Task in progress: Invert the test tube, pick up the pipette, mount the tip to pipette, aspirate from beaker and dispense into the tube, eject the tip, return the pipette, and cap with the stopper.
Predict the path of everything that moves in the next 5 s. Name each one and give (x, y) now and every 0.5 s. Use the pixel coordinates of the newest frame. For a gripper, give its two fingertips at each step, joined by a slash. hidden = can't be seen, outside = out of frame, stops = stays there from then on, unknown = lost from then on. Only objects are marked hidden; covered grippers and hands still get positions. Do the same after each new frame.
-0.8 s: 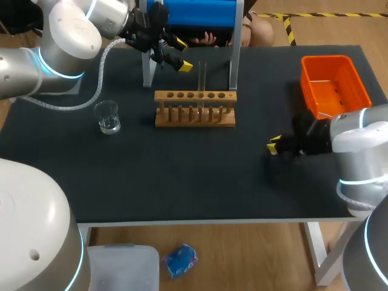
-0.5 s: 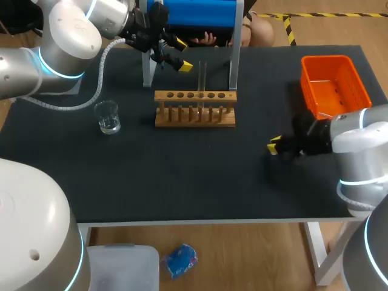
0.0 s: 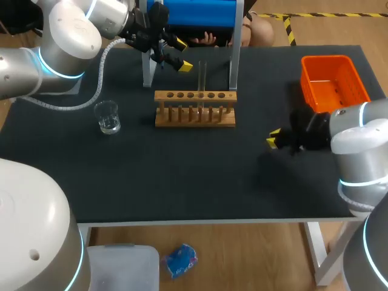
small white stopper: (271, 145) (269, 124) (258, 96) (256, 89) (246, 75) (225, 61) (207, 55) (200, 55) (200, 56) stops
robot's right gripper: (267, 141)/(269, 138) (264, 121)/(266, 117) (253, 92)/(254, 88) (251, 87)/(252, 83) (245, 76)/(245, 71) (218, 57)/(217, 53) (200, 54)/(200, 50) (195, 56)/(195, 52) (194, 59)/(194, 55) stops

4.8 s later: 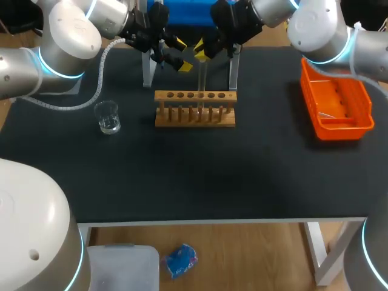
robot's right gripper: (195, 58)/(194, 54) (196, 62)/(196, 57) (196, 62)/(196, 58) (197, 65)/(196, 61) (197, 67)/(196, 63) (198, 70)/(198, 61) (199, 69)/(198, 45) (202, 59)/(202, 51) (200, 56)/(200, 56) (197, 55)/(197, 55) (194, 55)/(194, 55)

